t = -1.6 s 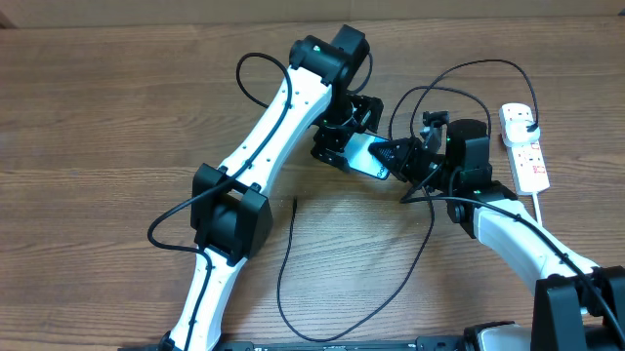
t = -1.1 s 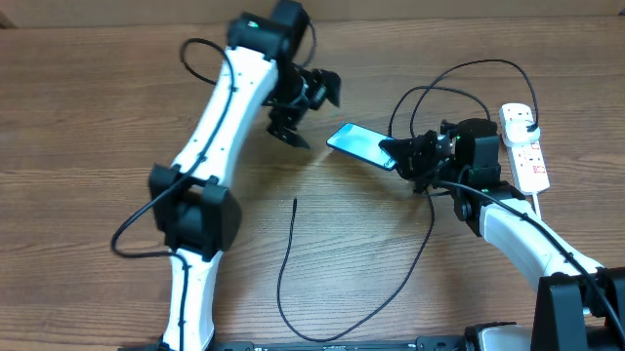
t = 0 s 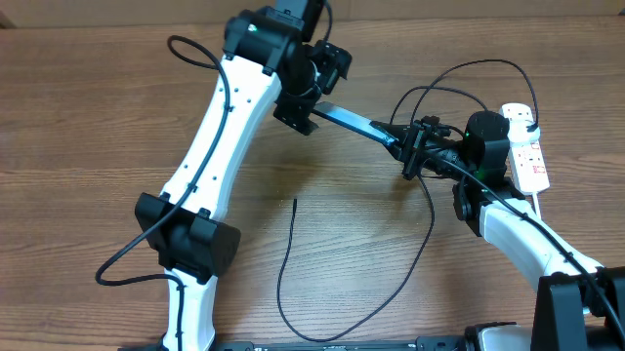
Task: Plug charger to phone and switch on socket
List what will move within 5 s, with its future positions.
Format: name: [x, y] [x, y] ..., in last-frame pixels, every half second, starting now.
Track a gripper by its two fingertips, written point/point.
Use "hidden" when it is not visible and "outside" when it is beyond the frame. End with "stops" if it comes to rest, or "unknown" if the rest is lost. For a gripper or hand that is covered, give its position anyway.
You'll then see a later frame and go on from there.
Galaxy smartphone: [355, 124] [358, 117] [361, 110] [367, 106] [374, 103] [376, 102] stops
robot's left gripper: [316, 123]/[342, 77] [317, 116]/[342, 72] [330, 104]/[360, 59] [333, 112]/[362, 70] [350, 113]/[382, 73] [349, 113]/[380, 72] [354, 109]/[382, 71] [359, 106]/[380, 77] [367, 96]/[379, 79] [371, 91]/[375, 86] [372, 91]/[375, 87]
robot's right gripper: [372, 128]/[372, 128] [374, 125]/[374, 125] [378, 117]/[378, 117] [382, 112]/[382, 112] [386, 109]/[386, 109] [389, 106]/[389, 107] stops

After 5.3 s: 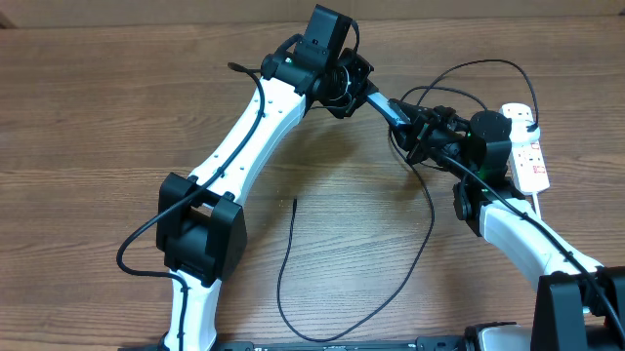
Galaxy smartphone: [381, 103] [335, 94] [292, 87] [261, 93] [230, 98] [225, 93] stops
robot's left gripper: [373, 90]/[373, 89] [357, 81]/[357, 81] [286, 80]/[286, 79] [245, 84]/[245, 83] [241, 81]/[241, 80] [234, 76]/[234, 76] stops
robot's right gripper: [391, 103]/[386, 112] [398, 85]/[378, 129] [372, 110]/[373, 142] [339, 159]/[355, 180] [316, 182]/[356, 192] [301, 201]/[345, 205] [284, 212]/[324, 212] [286, 216]/[323, 217] [282, 214]/[317, 215] [291, 213]/[309, 214] [294, 214]/[307, 215]

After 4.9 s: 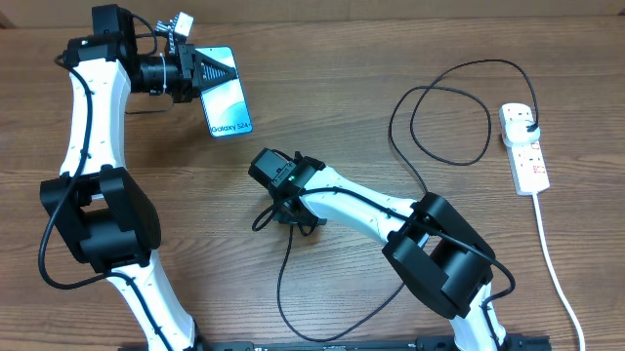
Galaxy smartphone: [224, 92] [224, 92] [223, 90] [221, 75] [221, 42] [242, 34] [248, 26] [244, 17] [232, 13] [233, 12] [239, 12]
black charger cable: [408, 194] [408, 194] [408, 190] [408, 177] [404, 169] [400, 163] [396, 157] [393, 154] stops
robot's left gripper: [234, 74]/[234, 74] [234, 74]/[234, 74] [234, 74]/[234, 74] [231, 52]/[231, 52] [228, 15]/[228, 15] [261, 12]/[261, 12] outside outside outside outside outside
robot's right gripper: [294, 214]/[307, 215] [299, 213]/[299, 213] [309, 210]/[309, 210] [282, 152]/[282, 152] [278, 134]/[278, 134] [272, 114]/[272, 114] [269, 98]/[269, 98] [267, 87]/[267, 87] [267, 77]/[267, 77] stops

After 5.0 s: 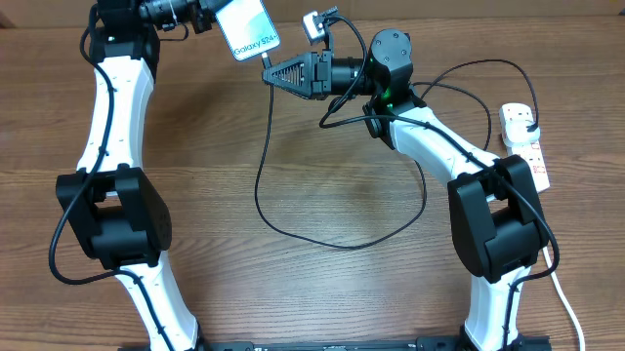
Galaxy smartphone: [239, 12] [239, 11] [238, 10] [237, 9] [241, 9] [245, 10] [246, 9] [246, 8] [246, 10] [247, 13] [251, 17]

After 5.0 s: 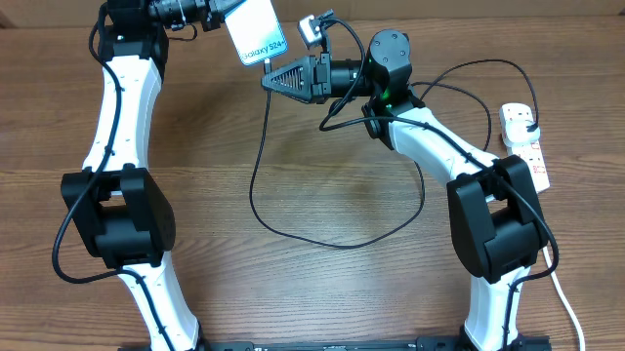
Galaxy smartphone: [251, 17] [250, 23] [250, 29] [250, 34] [228, 34] [230, 42] [255, 86] [293, 127] [298, 149] [295, 166] [295, 166]
black charger cable: [389, 151] [389, 152] [388, 153] [388, 154] [384, 154] [385, 156] [393, 168] [401, 181] [407, 188] [409, 193] [409, 193]
robot's left gripper: outside outside outside [262, 2]/[262, 2] [238, 2]/[238, 2] [238, 9]/[238, 9] [267, 72]/[268, 72] [304, 116]/[304, 116] [303, 142]/[304, 142] [301, 153]/[301, 153] [299, 155]/[302, 153]
robot's right gripper: [266, 80]/[266, 80] [265, 86]/[265, 86] [264, 88]/[264, 88] [266, 84]/[266, 85] [283, 84]/[283, 86] [326, 110]/[338, 125] [370, 119]/[394, 131] [390, 109]/[417, 120] [394, 110]/[422, 121] stops

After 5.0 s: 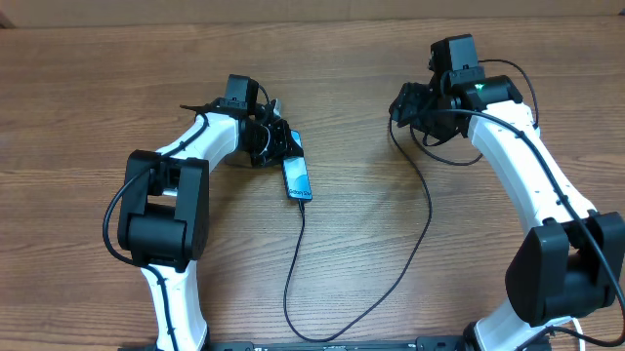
robot's left gripper: [299, 155]/[302, 153] [297, 156]/[303, 153] [296, 158]/[305, 153] [295, 160]/[305, 154] [289, 162]/[306, 153] [284, 165]/[304, 154] [279, 167]/[303, 156] [277, 168]/[302, 155] [239, 178]/[280, 167] [214, 139]/[263, 130] [214, 133]/[266, 124]

